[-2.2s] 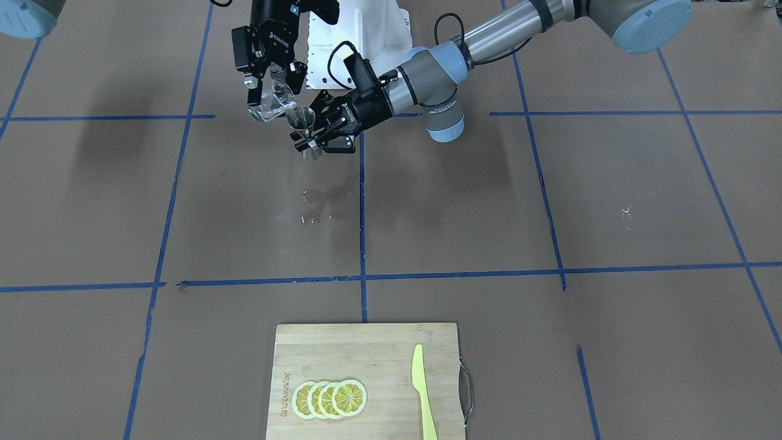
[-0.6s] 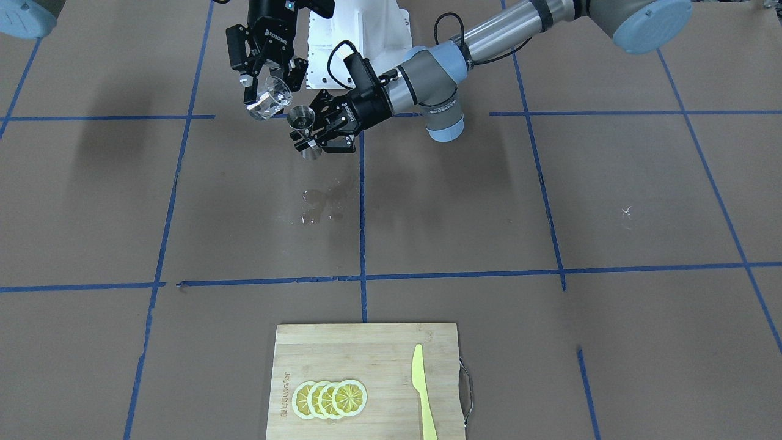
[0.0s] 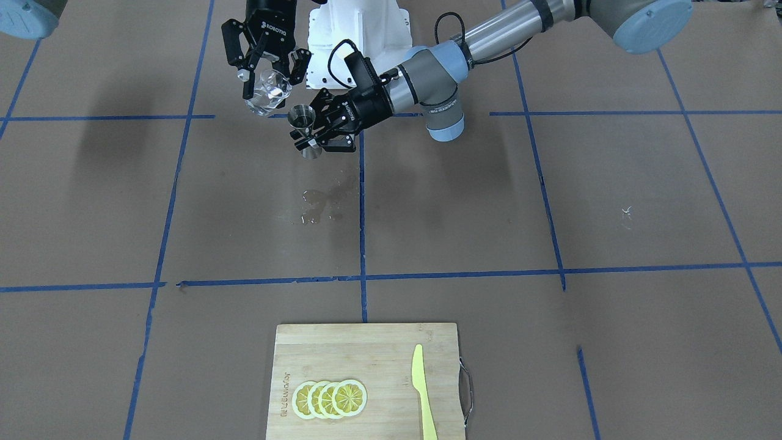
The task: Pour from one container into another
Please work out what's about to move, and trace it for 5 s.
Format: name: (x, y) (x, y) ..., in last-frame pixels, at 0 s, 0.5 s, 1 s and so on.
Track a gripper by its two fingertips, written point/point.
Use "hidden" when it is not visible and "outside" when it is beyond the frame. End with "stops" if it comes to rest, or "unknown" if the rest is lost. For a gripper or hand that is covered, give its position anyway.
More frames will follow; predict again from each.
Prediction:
clear glass measuring cup: (268, 94) (259, 95) (249, 97) (233, 105) (217, 114) (211, 119) stops
steel double-cone jigger: (307, 132) (336, 139) (365, 145) (450, 165) (537, 185) (608, 191) (642, 191) (647, 193) (648, 195) (645, 197) (641, 198)
robot's left gripper: (296, 146)/(293, 138) (313, 151)/(309, 143) (356, 162)/(349, 154) (440, 195)/(430, 190) (538, 209)/(527, 208) (625, 208)/(613, 208) (649, 207)/(639, 207) (656, 209)/(646, 209) (651, 212)/(641, 212) (645, 214)/(636, 213) (643, 214)/(633, 214)
robot's right gripper: (277, 108)/(248, 100) (274, 104)/(242, 97) (262, 111)/(230, 107) (242, 124)/(209, 119) (227, 132)/(194, 128) stops

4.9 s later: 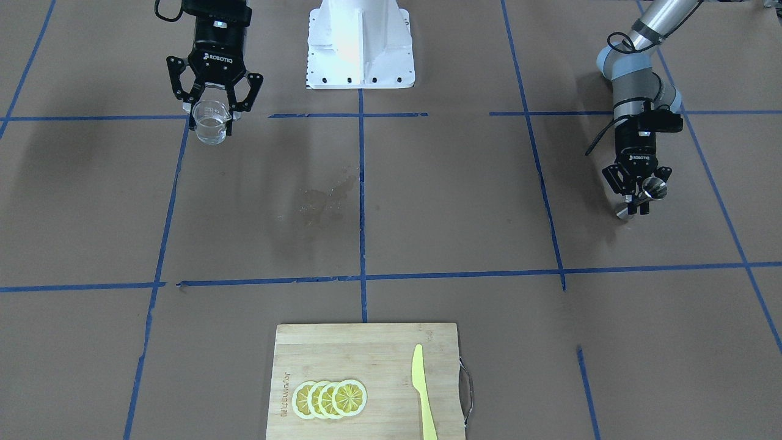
clear glass measuring cup: (211, 121) (212, 121) (212, 121) (213, 121) (214, 120) (214, 120) (214, 122) (213, 124) (211, 127) (210, 134) (212, 150)
robot's left gripper: (643, 214)/(633, 214) (641, 215)/(631, 214) (640, 215)/(628, 215) (658, 209)/(620, 207) (663, 203)/(623, 200) (654, 190)/(614, 185) (670, 167)/(632, 159) (717, 147)/(678, 138) (733, 165)/(691, 158) (773, 214)/(722, 210) outside/(742, 259)
robot's right gripper: (224, 137)/(192, 132) (225, 137)/(192, 132) (225, 137)/(193, 131) (226, 136)/(194, 131) (227, 135)/(195, 130) (227, 135)/(195, 130) (228, 136)/(195, 131) (226, 139)/(195, 134) (225, 141)/(193, 135) (222, 148)/(191, 143) (219, 166)/(189, 160)

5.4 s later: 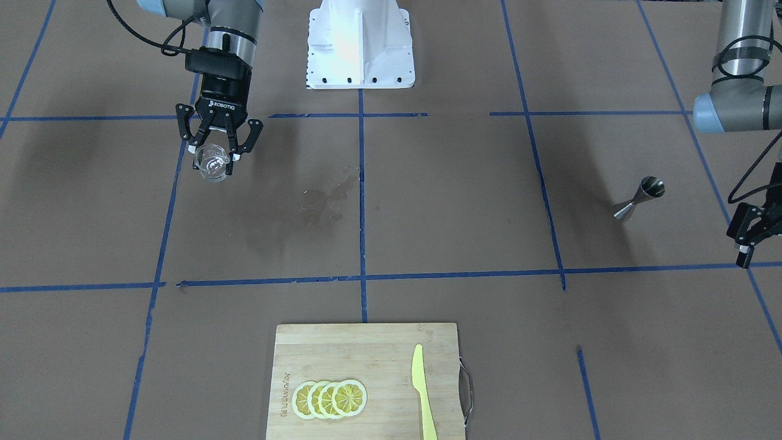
clear glass measuring cup: (213, 163) (202, 179) (192, 195) (187, 201) stops
robot's left gripper: outside/(745, 267) outside/(757, 271) outside/(766, 285) outside/(767, 284) stops
robot's right gripper: (226, 179)/(198, 174) (216, 196)/(190, 193) (205, 208)/(180, 205) (201, 215)/(177, 212) (197, 216)/(173, 214) (193, 217)/(169, 215) (193, 218)/(169, 215) (193, 218)/(169, 216) (195, 217)/(171, 215) (196, 216)/(173, 214) (200, 214)/(172, 211)

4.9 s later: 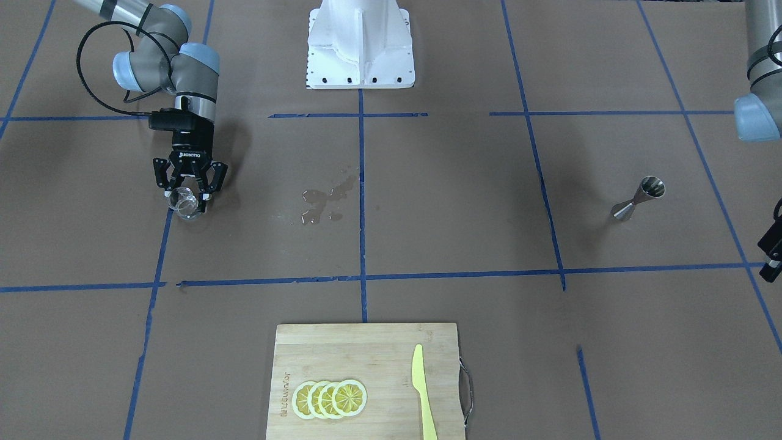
robot's left gripper: outside/(767, 278) outside/(768, 278) outside/(766, 278) outside/(766, 275) outside/(766, 273) outside/(765, 271) outside/(764, 270) outside/(757, 268) outside/(757, 258) outside outside
robot's right gripper: (199, 214)/(173, 212) (209, 205)/(166, 202) (207, 174)/(164, 175) (162, 150)/(118, 154) (133, 158)/(87, 161) (111, 189)/(59, 189) (66, 224)/(8, 225) outside outside outside outside

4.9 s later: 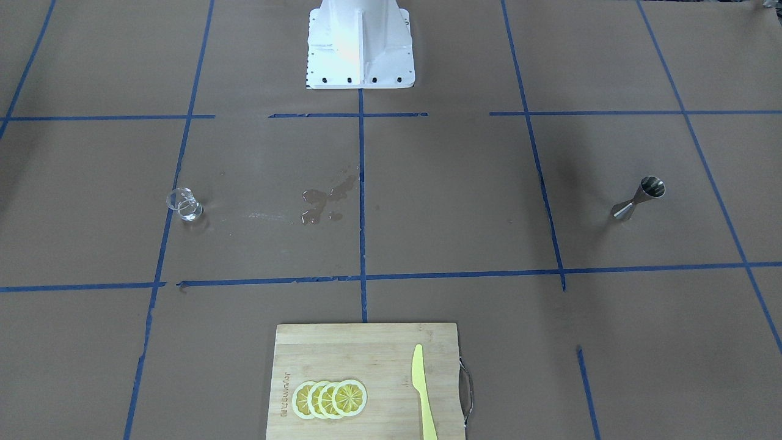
robot's left gripper: outside outside outside outside outside/(778, 139) outside/(762, 130) outside/(766, 128) outside/(770, 133) outside/(772, 133) outside/(775, 130) outside

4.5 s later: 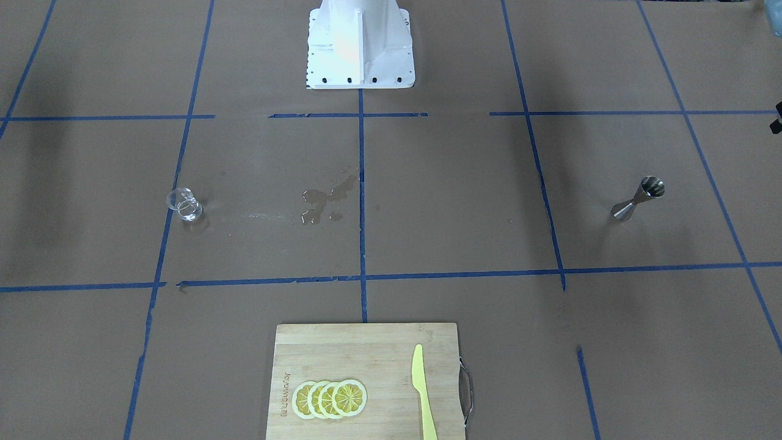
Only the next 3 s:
robot's left gripper: outside/(774, 130) outside outside outside stops

